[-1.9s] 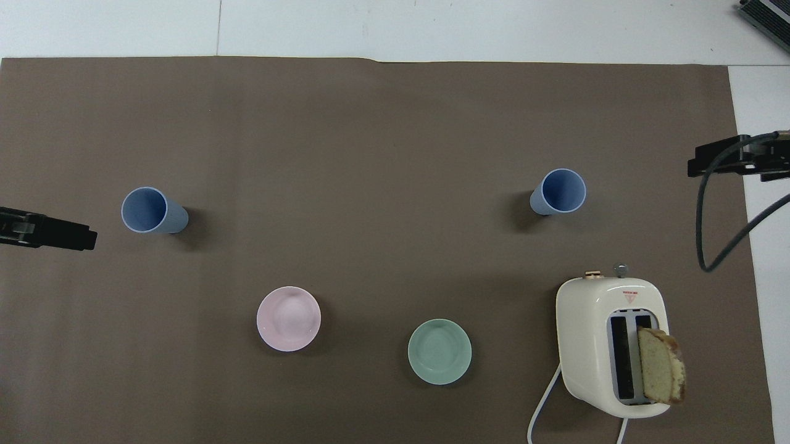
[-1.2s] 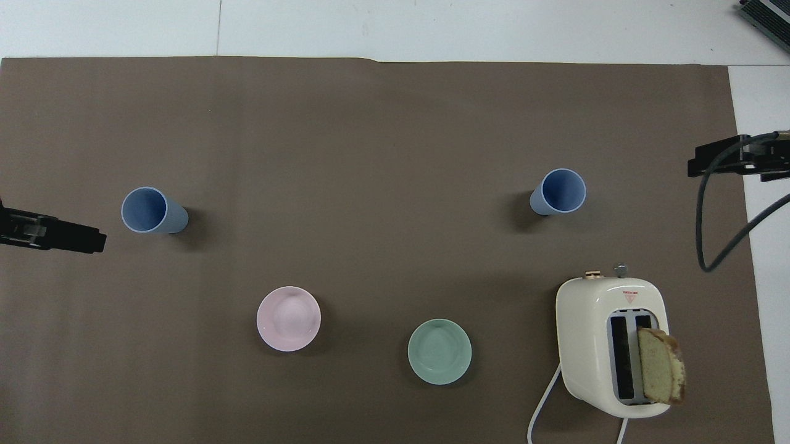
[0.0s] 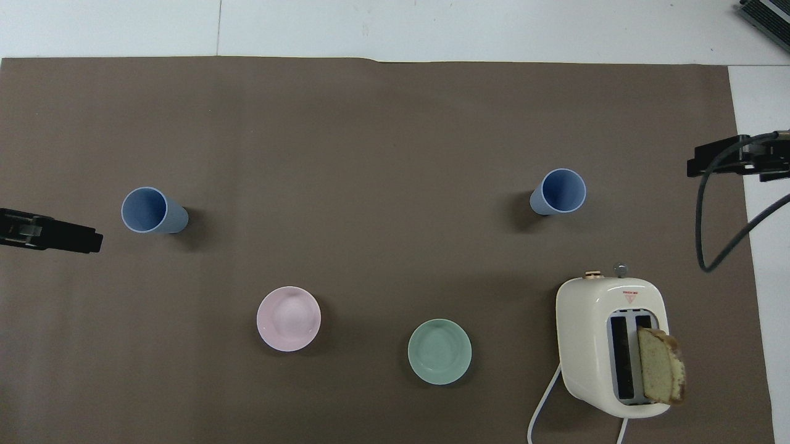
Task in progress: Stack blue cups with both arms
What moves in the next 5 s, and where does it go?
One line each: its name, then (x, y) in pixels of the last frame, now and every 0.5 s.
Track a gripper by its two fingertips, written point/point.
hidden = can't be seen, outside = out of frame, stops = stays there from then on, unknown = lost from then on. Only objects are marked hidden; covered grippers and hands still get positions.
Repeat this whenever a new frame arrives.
blue cup: (154, 211) (154, 211) (154, 211) (154, 211) (154, 211) (154, 210) (152, 189) (233, 184) (311, 186) (356, 195) (369, 204)
robot's left gripper: (91, 241)/(21, 231) (86, 243)/(17, 236) (99, 219)/(38, 218) (125, 205)/(75, 208) (139, 203)/(93, 210) (127, 209)/(121, 210) (120, 190)/(118, 191) (200, 185)/(198, 186) (285, 192)/(283, 192) (337, 200)/(335, 200) (349, 208)/(347, 208)

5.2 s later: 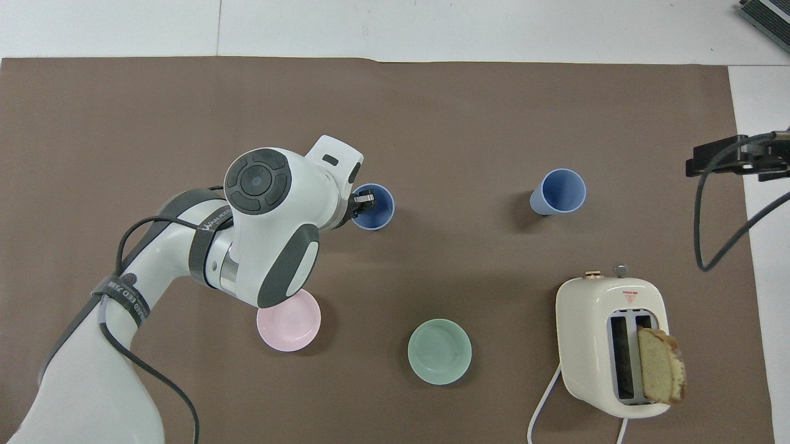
robot's left gripper: (352, 210)/(350, 210) (352, 214)/(348, 215) (350, 210)/(346, 211) (358, 204)/(328, 213) (323, 195)/(275, 204) (229, 202)/(175, 201) (177, 220)/(117, 213) (124, 230)/(54, 222) (103, 231)/(30, 225) (96, 234)/(21, 227) (95, 234)/(20, 227)
robot's right gripper: (760, 172)/(692, 168) (760, 172)/(692, 168) (760, 168)/(692, 164) (756, 176)/(688, 172) (720, 173)/(658, 170) (662, 170)/(609, 168) (631, 176)/(583, 175) (613, 179)/(569, 178) (606, 188)/(562, 187) (590, 189)/(571, 189) (580, 188)/(578, 188)

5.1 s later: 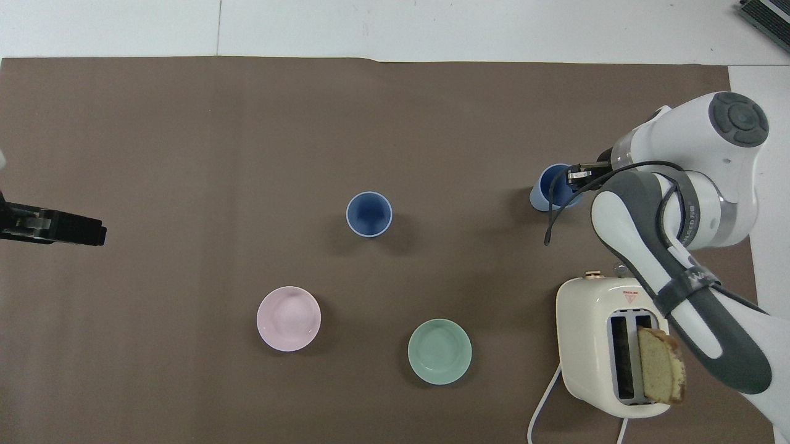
blue cup: (557, 187) (545, 170) (487, 170) (425, 183) (376, 193) (364, 197) (366, 201) (370, 207) stops
robot's left gripper: (95, 234)/(20, 227) (95, 234)/(20, 227) (95, 234)/(20, 227) (95, 234)/(20, 227) (95, 234)/(20, 227) (95, 234)/(20, 227) (95, 234)/(20, 227) (95, 234)/(20, 227) (80, 232)/(5, 228) stops
robot's right gripper: (578, 187)/(576, 187) (568, 169)/(566, 169) (514, 169)/(511, 169) (454, 186)/(451, 186) (400, 194)/(397, 194) (389, 193)/(386, 193) (393, 199)/(390, 199) (397, 208)/(394, 208) (397, 210)/(394, 210) (395, 211)/(392, 211) (409, 210)/(377, 211)

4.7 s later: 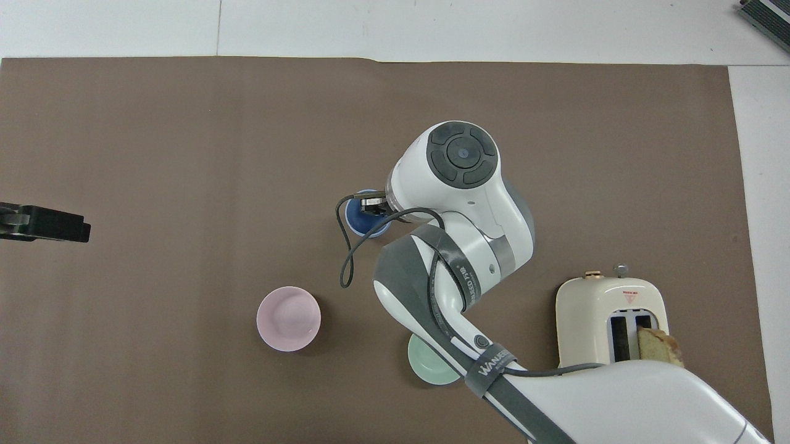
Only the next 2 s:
robot's right gripper: (400, 211)/(386, 211) (415, 207)/(380, 208) (525, 179)/(470, 181) (645, 167)/(584, 169) (734, 162)/(667, 167)

